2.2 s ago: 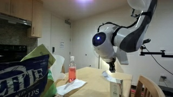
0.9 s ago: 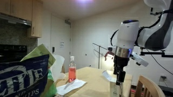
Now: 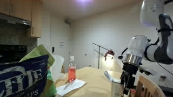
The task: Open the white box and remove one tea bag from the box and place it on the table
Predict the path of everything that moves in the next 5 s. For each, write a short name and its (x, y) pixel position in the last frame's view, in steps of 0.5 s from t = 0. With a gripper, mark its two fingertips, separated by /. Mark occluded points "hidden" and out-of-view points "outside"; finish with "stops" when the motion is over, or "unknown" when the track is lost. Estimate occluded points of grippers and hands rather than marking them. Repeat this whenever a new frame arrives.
white tea box: (117, 90) (116, 87) (116, 88) (117, 88) (117, 88) (117, 88) (117, 88) (116, 88) (115, 86) stops
gripper: (121, 87)/(125, 93) (120, 83)/(122, 88) (116, 70)/(117, 75) (117, 67)/(118, 73) (120, 66)/(120, 73) (118, 71)/(118, 78) (116, 75)/(116, 81) (115, 77)/(115, 78) (115, 75)/(115, 76) (117, 74)/(117, 75) (117, 75)/(117, 75)

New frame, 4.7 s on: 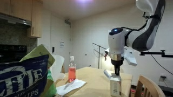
white tea box: (115, 85) (116, 85) (116, 85) (114, 87) (111, 89) (109, 89) (110, 86) (112, 84) (114, 81) (117, 78) (119, 76)
gripper: (117, 75)/(117, 75) (117, 76)/(117, 76) (117, 76)/(117, 76) (115, 77)/(115, 77) (113, 81)/(113, 81) (112, 83)/(112, 83) (114, 80)/(114, 80) (117, 75)/(117, 75) (117, 73)/(117, 73) (119, 71)/(119, 71) (123, 68)/(123, 68)

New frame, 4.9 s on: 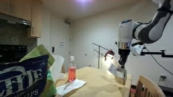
white tea box: (119, 75) (118, 78) (116, 81) (112, 83) (105, 84) (100, 84) (99, 84) (99, 82) (99, 79) (98, 79) (96, 81)
gripper: (122, 68)/(122, 68) (122, 71)/(122, 71) (117, 76)/(117, 76) (113, 79)/(113, 79) (107, 79)/(107, 79) (101, 79)/(101, 79) (99, 82)/(99, 82) (101, 80)/(101, 80) (102, 74)/(102, 74) (102, 72)/(102, 72) (100, 70)/(100, 70)

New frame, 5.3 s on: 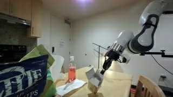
gripper: (102, 73)/(102, 73) (103, 76)/(103, 76) (103, 75)/(103, 74) (106, 72)/(102, 71) (107, 69)/(103, 71) (107, 65)/(105, 69) (106, 62)/(104, 66) (106, 62)/(104, 66) (106, 62)/(104, 66) (104, 63)/(102, 68) (100, 65)/(98, 69)

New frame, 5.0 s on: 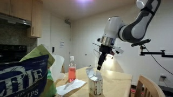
white tea box: (95, 84) (95, 84) (95, 84) (95, 84) (95, 84) (95, 84) (95, 84) (95, 84) (94, 85) (92, 82) (92, 78)
gripper: (100, 65)/(98, 69) (97, 67)/(96, 72) (96, 72)/(95, 78) (95, 75)/(93, 80) (95, 75)/(93, 80) (96, 77)/(93, 82) (95, 77)/(93, 83) (95, 78)/(93, 82) (93, 78)/(92, 81) (93, 79)/(93, 79) (92, 75)/(92, 76)

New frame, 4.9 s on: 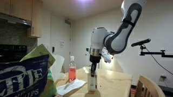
white tea box: (92, 79) (94, 73) (97, 72) (98, 76) (98, 83) (99, 85) stops
gripper: (93, 76)/(92, 76) (94, 73)/(94, 73) (97, 72)/(97, 72) (99, 72)/(99, 72) (99, 70)/(99, 75) (99, 70)/(99, 78) (97, 68)/(97, 75) (94, 65)/(94, 74) (97, 72)/(97, 81) (99, 75)/(99, 84) (97, 79)/(97, 85)

